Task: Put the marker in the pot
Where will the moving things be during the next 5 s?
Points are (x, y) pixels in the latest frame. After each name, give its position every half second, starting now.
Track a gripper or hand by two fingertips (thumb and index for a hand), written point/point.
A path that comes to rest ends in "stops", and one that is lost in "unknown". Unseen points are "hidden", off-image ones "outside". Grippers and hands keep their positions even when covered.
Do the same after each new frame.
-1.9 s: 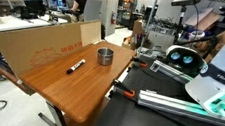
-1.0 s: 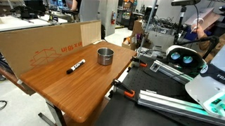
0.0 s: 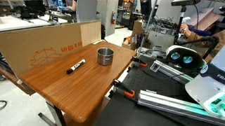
operator's hand: (186, 26)/(181, 27) (179, 24)/(175, 25) (173, 23)/(170, 24) (171, 26)/(167, 27) (170, 30)/(166, 32) (168, 34)/(164, 35) (165, 37)/(161, 38) (162, 38)/(159, 39) (160, 39)/(157, 40) stops
gripper: (148, 11)/(147, 13) (123, 19)/(127, 25) (98, 23)/(105, 29) (74, 28)/(86, 34) (59, 33)/(76, 41) (55, 52)/(75, 60) (67, 59)/(84, 65) (76, 60)/(91, 64) (76, 60)/(91, 64) (77, 64)/(90, 68) (79, 66)/(84, 67)

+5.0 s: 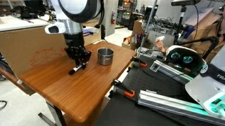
black and white marker: (78, 68) (71, 64) (64, 60) (66, 52) (73, 42) (82, 38) (93, 39) (102, 41) (106, 43) (107, 46) (104, 49)
operator's hand: (160, 40)/(156, 41) (164, 35)/(160, 36) (168, 29)/(164, 31) (171, 28)/(167, 29) (173, 29)/(169, 30) (173, 31)/(169, 32) (171, 35)/(168, 36) (169, 37)/(166, 39) (166, 39)/(162, 40) (163, 40)/(160, 41) (162, 40)/(158, 41)
gripper: (79, 66)/(84, 67) (79, 68)/(82, 68) (69, 63)/(72, 64) (64, 48)/(67, 49) (75, 40)/(78, 41) (83, 38)/(87, 39) (94, 39)/(98, 41) (103, 42)/(106, 43) (108, 44)/(111, 46) (108, 48)/(111, 49) (103, 49)/(106, 50)

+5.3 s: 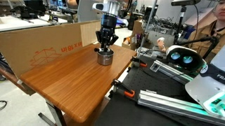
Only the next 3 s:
black and white marker: (102, 50) (103, 52) (103, 54) stops
operator's hand: (161, 40)/(158, 41) (162, 39)/(159, 40) (163, 39)/(159, 39) (166, 38)/(163, 39) (170, 37)/(167, 38) outside outside
gripper: (102, 51)/(105, 52) (100, 51)/(106, 53) (97, 48)/(109, 52) (92, 45)/(105, 49) (84, 33)/(99, 38) stops

